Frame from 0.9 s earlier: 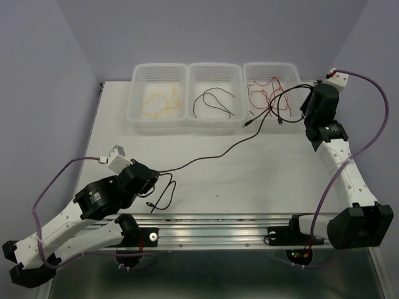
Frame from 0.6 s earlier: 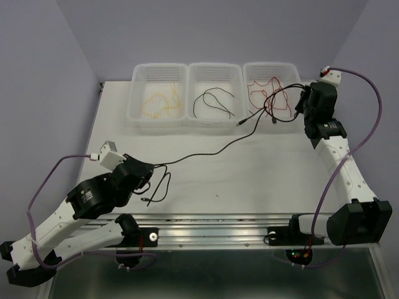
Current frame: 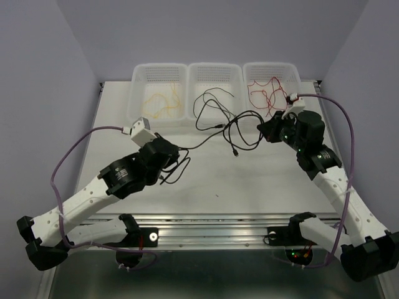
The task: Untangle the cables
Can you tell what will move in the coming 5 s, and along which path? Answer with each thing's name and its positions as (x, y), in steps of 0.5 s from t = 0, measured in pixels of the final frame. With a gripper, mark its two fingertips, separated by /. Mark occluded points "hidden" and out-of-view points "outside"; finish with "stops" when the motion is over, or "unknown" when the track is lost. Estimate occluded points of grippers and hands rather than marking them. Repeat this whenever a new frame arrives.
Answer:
long black USB cable: (193, 142) (200, 163) (206, 170) (205, 168) (204, 166) (203, 144) (183, 130) (151, 123) (155, 136) (172, 149) (178, 133)
coiled black USB cable: (243, 129) (240, 129) (237, 129) (236, 126) (237, 124) (240, 131) (249, 141) (256, 147) (254, 135) (239, 104) (226, 95)
robot's left gripper: (175, 148)/(176, 147) (168, 182)/(186, 172) (188, 151)/(209, 149) (208, 146)/(226, 155) (221, 156)/(221, 156) (208, 133)/(208, 133) (175, 108)/(175, 108) (135, 100)/(135, 100) (155, 101)/(156, 100) (172, 122)/(172, 122) (175, 118)/(175, 118)
robot's right gripper: (260, 124)/(260, 124) (253, 124)/(253, 124) (250, 124)/(250, 124) (249, 120)/(249, 120) (249, 120)/(249, 120) (255, 132)/(255, 132) (265, 140)/(266, 140) (276, 150)/(276, 150) (272, 129)/(272, 129) (258, 106)/(259, 106) (225, 87)/(243, 86)

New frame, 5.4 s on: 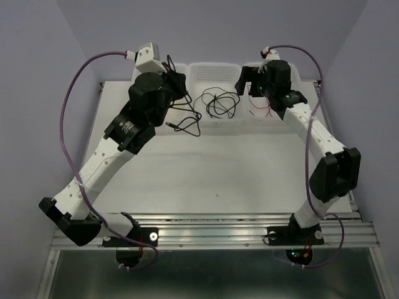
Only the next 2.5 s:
long black USB cable: (183, 106) (212, 70) (211, 102) stops
robot's left gripper: (182, 75)/(182, 75) (212, 35)/(213, 35) (210, 71)/(229, 69) (206, 49)/(227, 47) (201, 99)/(223, 99) (145, 167)/(164, 156)
robot's right gripper: (238, 85)/(258, 85) (266, 114)/(288, 119) (267, 118)/(288, 123) (265, 123)/(286, 128) (266, 127)/(286, 133) (270, 144)/(290, 152)

